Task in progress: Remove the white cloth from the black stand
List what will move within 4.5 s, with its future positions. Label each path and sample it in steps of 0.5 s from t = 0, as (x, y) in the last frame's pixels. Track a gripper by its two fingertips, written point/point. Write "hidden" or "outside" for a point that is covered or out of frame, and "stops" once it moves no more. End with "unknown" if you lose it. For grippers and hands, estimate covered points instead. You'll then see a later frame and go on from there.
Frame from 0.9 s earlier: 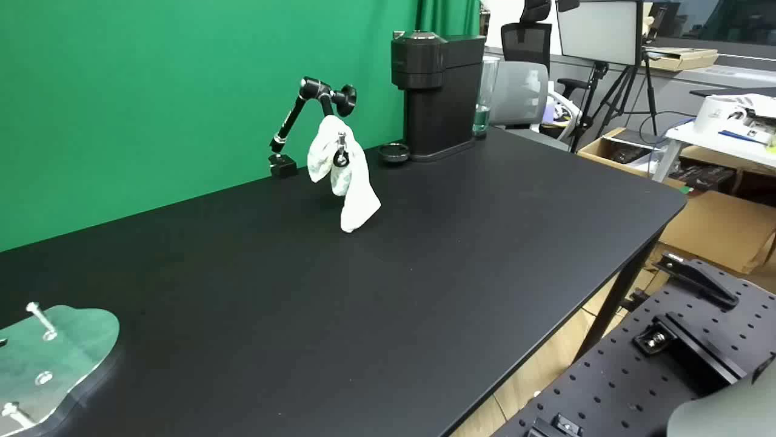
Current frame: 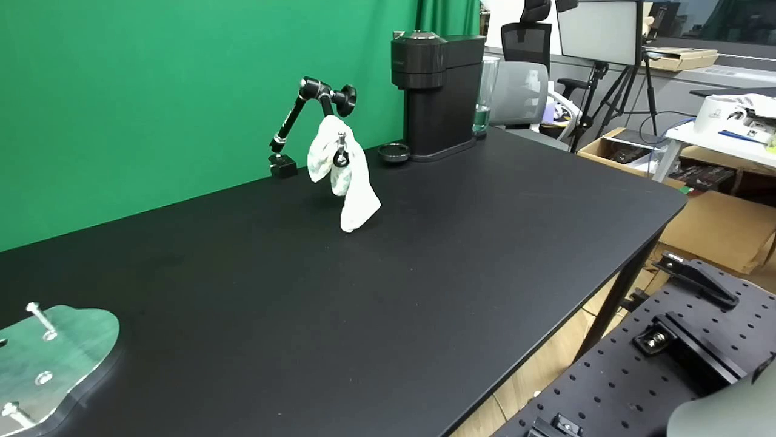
white cloth: (344, 170) (344, 170) (344, 170) (344, 170) (344, 171) (346, 171) (350, 169) (358, 153) (383, 181) (391, 204)
black robot gripper: (561, 11)/(576, 6) (476, 64)/(496, 47) (416, 113)/(429, 89) (384, 143)/(388, 118) (368, 156)/(368, 133) (359, 159)/(358, 142) (358, 151)/(362, 144) (365, 129)/(371, 124) (391, 127)/(404, 109) (403, 127)/(427, 102)

